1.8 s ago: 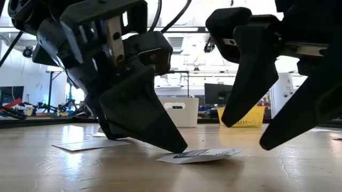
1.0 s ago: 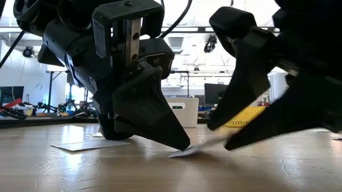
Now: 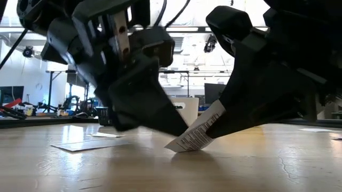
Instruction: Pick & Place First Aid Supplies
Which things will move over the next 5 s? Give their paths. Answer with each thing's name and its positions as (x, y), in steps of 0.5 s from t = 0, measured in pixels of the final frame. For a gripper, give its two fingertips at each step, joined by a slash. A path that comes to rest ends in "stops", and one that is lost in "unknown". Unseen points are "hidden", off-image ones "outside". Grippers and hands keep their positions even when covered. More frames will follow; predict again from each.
white packet with printed text: (197, 129) (197, 109) (188, 83) (194, 85) (188, 80) (172, 66) (160, 55) (155, 47) (153, 46) (153, 47) (138, 67)
robot's left gripper: (185, 133)/(185, 133) (165, 98)/(165, 98) (132, 63)/(132, 63) (117, 50)/(117, 50) (123, 53)/(122, 52) (131, 53)/(127, 49) (144, 61)/(142, 58) (150, 55)/(148, 52) (150, 55)/(150, 55) (150, 58)/(150, 58) (134, 73)/(134, 73)
robot's right gripper: (208, 135)/(208, 135) (208, 114)/(207, 114) (196, 88)/(196, 88) (192, 76)/(192, 76) (193, 89)/(193, 89) (171, 68)/(171, 68) (160, 55)/(160, 55) (157, 49)/(157, 49) (154, 45)/(154, 45) (156, 51)/(157, 53) (166, 58)/(170, 60)

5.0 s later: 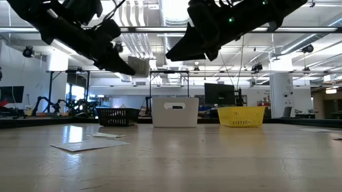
white packet with printed text: (138, 67) (123, 82) (125, 92) (124, 100) (124, 108) (124, 110) stops
robot's left gripper: (134, 73)/(134, 73) (119, 86)/(119, 86) (120, 95)/(120, 95) (122, 104)/(122, 104) (122, 104)/(123, 103) (123, 98)/(125, 97) (125, 89)/(126, 89) (121, 88)/(121, 87) (109, 92)/(109, 92) (95, 95)/(95, 95) (89, 104)/(89, 104)
robot's right gripper: (166, 58)/(170, 60) (168, 60)/(171, 62) (168, 60)/(171, 62) (168, 60)/(171, 62) (169, 61)/(171, 63) (171, 59)/(173, 61) (179, 48)/(180, 50) (180, 46)/(181, 47) (174, 55)/(174, 55) (151, 54)/(151, 54) (118, 94)/(118, 94)

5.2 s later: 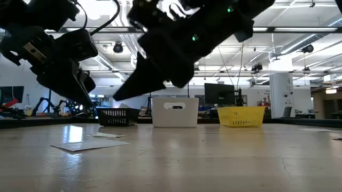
small pale yellow packet: (106, 135) (106, 135) (107, 135) (103, 136) (106, 138) (114, 137) (119, 137) (120, 137) (119, 137) stops
robot's left gripper: (89, 105)/(89, 105) (94, 122)/(94, 122) (91, 138)/(91, 138) (73, 157)/(73, 157) (78, 158)/(78, 158) (89, 159)/(89, 159) (99, 151)/(99, 151) (102, 148)/(102, 148) (104, 146)/(104, 146) (100, 153)/(100, 153) (100, 151)/(100, 151)
robot's right gripper: (115, 98)/(115, 98) (119, 108)/(119, 108) (124, 114)/(124, 114) (129, 116)/(128, 114) (135, 123)/(130, 116) (137, 138)/(132, 131) (137, 136)/(133, 130) (138, 139)/(135, 134) (142, 148)/(140, 144) (135, 140)/(133, 136) (136, 137)/(134, 133)

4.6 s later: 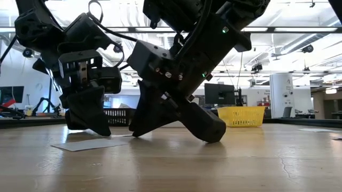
small pale yellow packet: (116, 135) (118, 135) (120, 136) (121, 136) (122, 134) (127, 130) (136, 123) (150, 111) (179, 83) (204, 75) (213, 76)
robot's left gripper: (96, 156)/(96, 156) (100, 151)/(100, 151) (98, 152)/(98, 152) (106, 144)/(106, 144) (112, 139)/(112, 139) (118, 117)/(118, 117) (123, 103)/(123, 103) (127, 103)/(124, 97) (127, 100)/(123, 94) (125, 102)/(121, 96) (124, 102)/(121, 96)
robot's right gripper: (135, 137)/(133, 133) (138, 139)/(136, 135) (144, 143)/(142, 139) (144, 149)/(141, 145) (142, 149)/(142, 149) (143, 142)/(143, 142) (143, 128)/(143, 128) (164, 108)/(164, 108) (189, 80)/(189, 80) (208, 73)/(208, 73) (219, 76)/(219, 76)

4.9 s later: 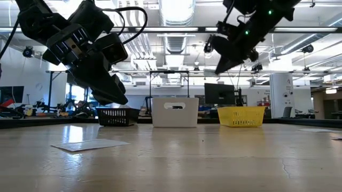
small pale yellow packet: (212, 73) (221, 86) (230, 99) hidden hidden hidden hidden hidden hidden hidden hidden
robot's left gripper: (125, 102)/(121, 96) (124, 103)/(120, 97) (124, 103)/(120, 97) (124, 103)/(120, 97) (119, 104)/(115, 98) (103, 95)/(95, 88) (77, 96)/(65, 90) (77, 120)/(67, 118) (74, 128)/(64, 127) (70, 133)/(66, 133) (67, 143)/(67, 143)
robot's right gripper: (215, 73)/(215, 73) (232, 90)/(232, 90) (239, 104)/(239, 104) (239, 106)/(240, 106) (231, 100)/(235, 101) (218, 70)/(219, 71) (207, 37)/(207, 39) (175, 36)/(175, 38) (152, 66)/(152, 67) (108, 98)/(108, 97) (112, 130)/(112, 128)

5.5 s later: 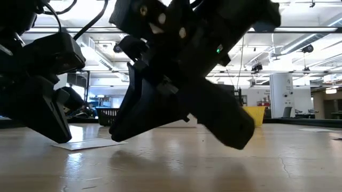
robot's left gripper: (64, 147)/(64, 147) (66, 145)/(66, 145) (64, 146)/(64, 146) (56, 144)/(56, 144) (60, 153)/(60, 153) (59, 158)/(59, 158) (61, 156)/(61, 156) (50, 169)/(50, 169) outside outside outside
robot's right gripper: (115, 138)/(114, 135) (117, 141)/(114, 137) (100, 123)/(96, 113) (105, 151)/(98, 136) (112, 162)/(103, 148) (113, 152)/(105, 142) (111, 173)/(105, 163) (102, 154)/(97, 145) (106, 152)/(103, 144) (111, 129)/(109, 122) (115, 127)/(113, 120)

